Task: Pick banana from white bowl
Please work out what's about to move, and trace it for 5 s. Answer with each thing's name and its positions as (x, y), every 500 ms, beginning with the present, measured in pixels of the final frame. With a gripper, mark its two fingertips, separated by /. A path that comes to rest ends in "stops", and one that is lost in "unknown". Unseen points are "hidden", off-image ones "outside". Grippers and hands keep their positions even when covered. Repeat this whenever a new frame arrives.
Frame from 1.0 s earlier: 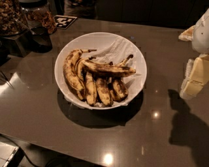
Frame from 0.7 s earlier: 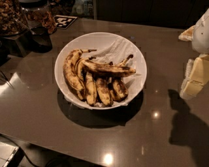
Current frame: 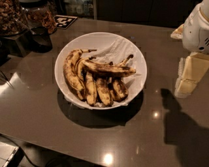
robot gripper: (180, 96)/(172, 36) (168, 92)/(157, 34) (165, 91)/(153, 34) (147, 86)/(136, 32) (127, 80)/(116, 30) (123, 79)/(114, 31) (113, 83)/(106, 41) (111, 82)/(105, 51) (108, 78)/(105, 61) (108, 76)/(106, 62) (108, 74)/(106, 60)

